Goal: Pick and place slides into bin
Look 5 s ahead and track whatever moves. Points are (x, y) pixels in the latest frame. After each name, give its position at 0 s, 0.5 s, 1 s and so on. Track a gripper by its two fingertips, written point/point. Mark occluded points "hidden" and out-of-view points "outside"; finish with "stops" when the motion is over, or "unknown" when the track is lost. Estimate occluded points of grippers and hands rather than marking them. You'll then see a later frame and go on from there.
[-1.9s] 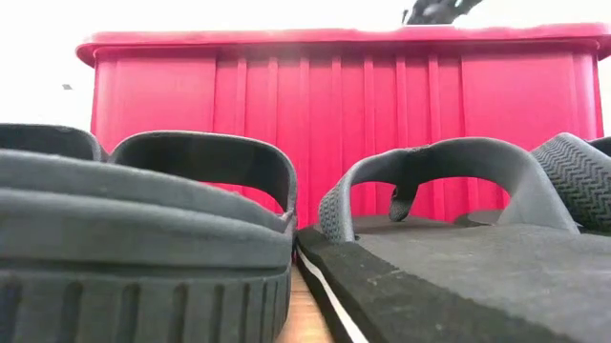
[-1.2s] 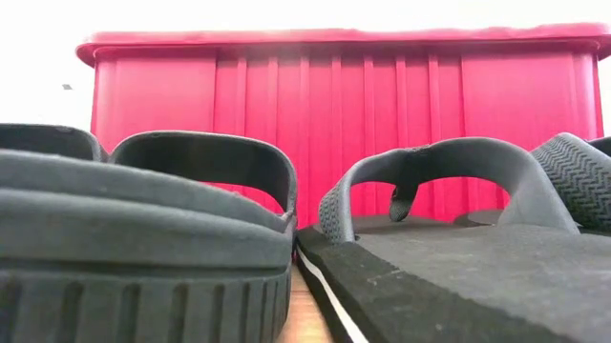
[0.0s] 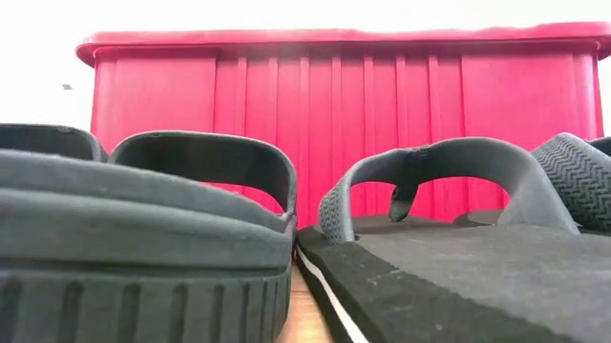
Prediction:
black flip-flop: (580, 198) (580, 198) (580, 198) (580, 198) (580, 198) (580, 198) (580, 198) (580, 198) (580, 198) (579, 195) (576, 186)
right gripper: outside outside outside outside outside outside outside (574, 59)/(609, 140) (567, 67)/(609, 148) (559, 71)/(609, 151) (551, 67)/(605, 149)

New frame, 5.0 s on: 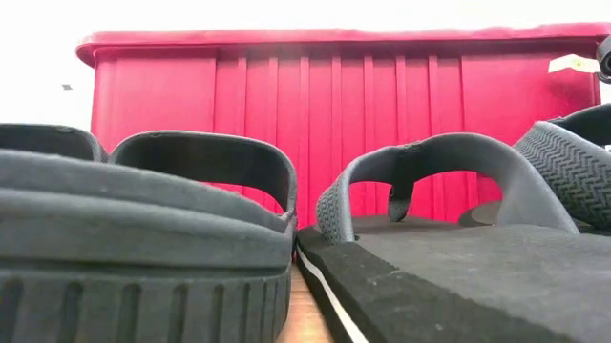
black flip-flop: (576, 186) (578, 186) (574, 135) (571, 84) hidden hidden hidden hidden hidden hidden hidden

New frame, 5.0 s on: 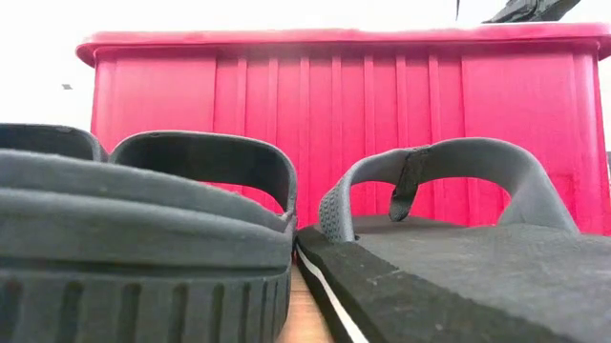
red plastic bin: (347, 131) (352, 131) (353, 131) (354, 131) (357, 130) (363, 130) stops
black flip-flop: (458, 257) (464, 257) (466, 257) (466, 257) (468, 257) (473, 257) stops

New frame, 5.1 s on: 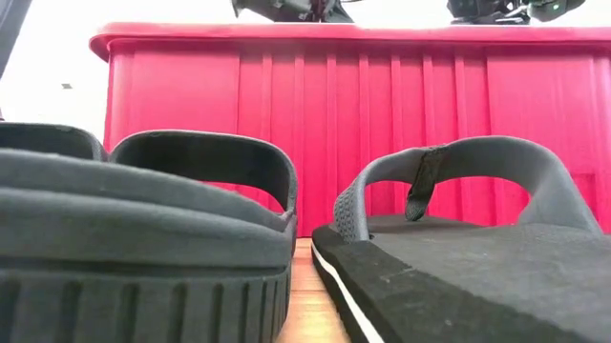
black flip-flop: hidden (405, 30) (400, 25) (396, 23) (393, 22) (390, 25) (384, 30) hidden hidden hidden hidden
left gripper: (361, 30)/(346, 44) (369, 23)/(358, 39) (376, 16)/(370, 29) (377, 18)/(373, 27) (377, 21)/(373, 27) (373, 24)/(369, 30) (368, 28)/(363, 33) outside outside outside outside

